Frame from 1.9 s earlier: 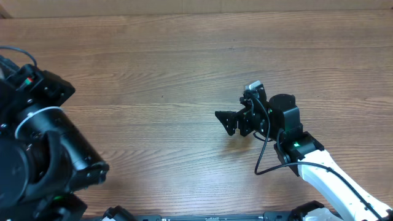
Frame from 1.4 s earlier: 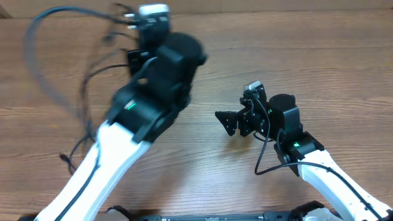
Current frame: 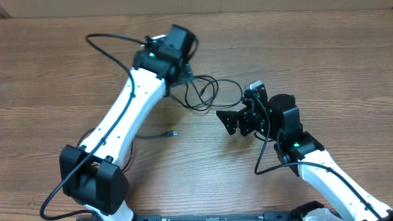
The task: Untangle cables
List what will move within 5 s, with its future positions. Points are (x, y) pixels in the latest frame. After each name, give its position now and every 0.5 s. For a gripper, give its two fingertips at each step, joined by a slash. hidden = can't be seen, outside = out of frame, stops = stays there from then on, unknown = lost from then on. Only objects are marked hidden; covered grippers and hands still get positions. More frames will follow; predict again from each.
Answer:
short black USB cable: (178, 89) (178, 89) (178, 89) (178, 89) (178, 89) (178, 89) (178, 89) (178, 89) (178, 89) (178, 90) (172, 83)
black cable with slim plugs: (114, 136) (114, 136) (114, 136) (114, 136) (114, 136) (114, 136) (114, 136) (114, 136) (114, 136) (114, 136) (120, 127)
robot's left gripper: (145, 83)/(175, 72) (131, 85)/(162, 80) (142, 93)/(171, 91) (148, 98)/(170, 98) (145, 98)/(172, 96) (143, 101)/(170, 103) (147, 74)/(173, 85) (139, 71)/(164, 85) (147, 79)/(163, 88) (156, 91)/(156, 91) (151, 88)/(152, 88)

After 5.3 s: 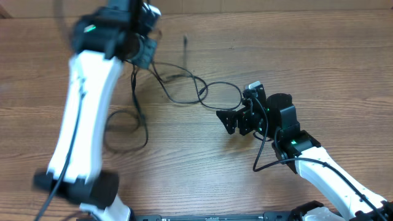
short black USB cable: (163, 73) (144, 55) (140, 59) (135, 64) (146, 86) (166, 91) (185, 101) (193, 103) (200, 104) (189, 109) (194, 112)
long black cable with silver USB plug: (171, 100) (181, 107) (178, 118) (176, 129) stops
black cable with slim plugs: (129, 114) (136, 104) (136, 125) (136, 145) (136, 149) stops
robot's left gripper: (138, 48)/(138, 48) (90, 36)/(90, 36) (85, 34)/(85, 34) (96, 40)/(96, 40) (126, 56)/(126, 56) (153, 67)/(153, 67) (179, 79)/(179, 79) (199, 86)/(199, 86) (211, 82)/(211, 82) (192, 88)/(192, 88) (202, 93)/(202, 94)
robot's right gripper: (218, 113)/(241, 101) (212, 116)/(231, 101) (211, 118)/(229, 102) (205, 122)/(216, 99) (205, 132)/(209, 97) (205, 117)/(215, 81) (206, 107)/(222, 71) (206, 106)/(222, 71) (200, 114)/(213, 78) (201, 108)/(217, 73) (200, 109)/(216, 74)

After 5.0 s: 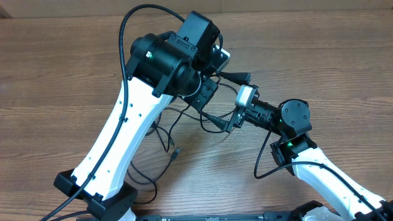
short black USB cable: (194, 112) (193, 118) (196, 124) stops
robot's left gripper: (202, 93)/(202, 94) (212, 86)/(212, 86) (224, 86)/(227, 87) (216, 85)/(224, 89) (172, 65)/(207, 79) (164, 62)/(199, 73) stops
robot's right gripper: (200, 109)/(216, 74) (200, 113)/(214, 77) (199, 115)/(212, 79) (199, 114)/(213, 80) (223, 96)/(244, 81) (243, 102)/(260, 96) (238, 112)/(254, 115) (225, 118)/(237, 126) (222, 117)/(234, 127) (228, 111)/(238, 123) (227, 116)/(231, 122)

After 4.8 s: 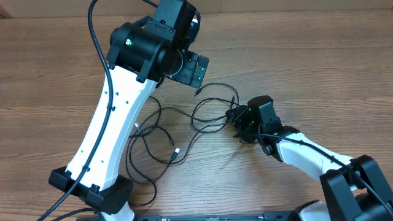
short black USB cable: (196, 126) (201, 126) (208, 125) (230, 111) (252, 98) (261, 92) (259, 89) (270, 75) (282, 58) (267, 50) (268, 51)
robot's right gripper: (228, 114)/(236, 124) (225, 119)/(225, 119) (228, 103)/(228, 103) (256, 77)/(256, 77) (267, 67)/(267, 67) (271, 63)/(271, 63) (267, 62)/(267, 62) (284, 36)/(284, 36) (303, 14)/(303, 14) (278, 15)/(278, 15) (288, 4)/(288, 4)

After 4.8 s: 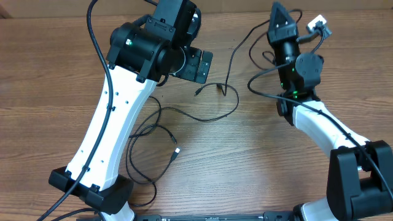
short black USB cable: (257, 46) (286, 58) (321, 69) (333, 76) (340, 83) stops
robot's right gripper: (277, 5)/(277, 5) (326, 11)/(326, 11) (376, 47)/(376, 47) outside (385, 50)/outside (369, 64)/(392, 83) (351, 92)/(379, 107) (340, 105)/(367, 119) (343, 98)/(372, 108) (343, 88)/(370, 97) (341, 91)/(369, 101)

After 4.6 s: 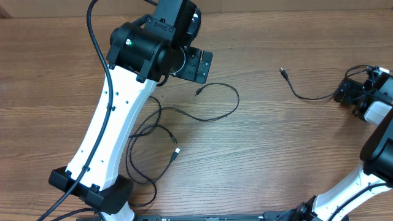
short black USB cable: (339, 82) (339, 82) (338, 82) (338, 81) (336, 79) (335, 72) (330, 63) (322, 53) stops
robot's right gripper: (343, 87)/(370, 96) (339, 95)/(367, 104) (337, 98)/(365, 109) (330, 102)/(356, 113) (334, 92)/(361, 102) (337, 77)/(363, 85) (331, 61)/(356, 68) (319, 52)/(345, 57) (327, 63)/(351, 71) (312, 80)/(338, 86) (276, 84)/(301, 84)

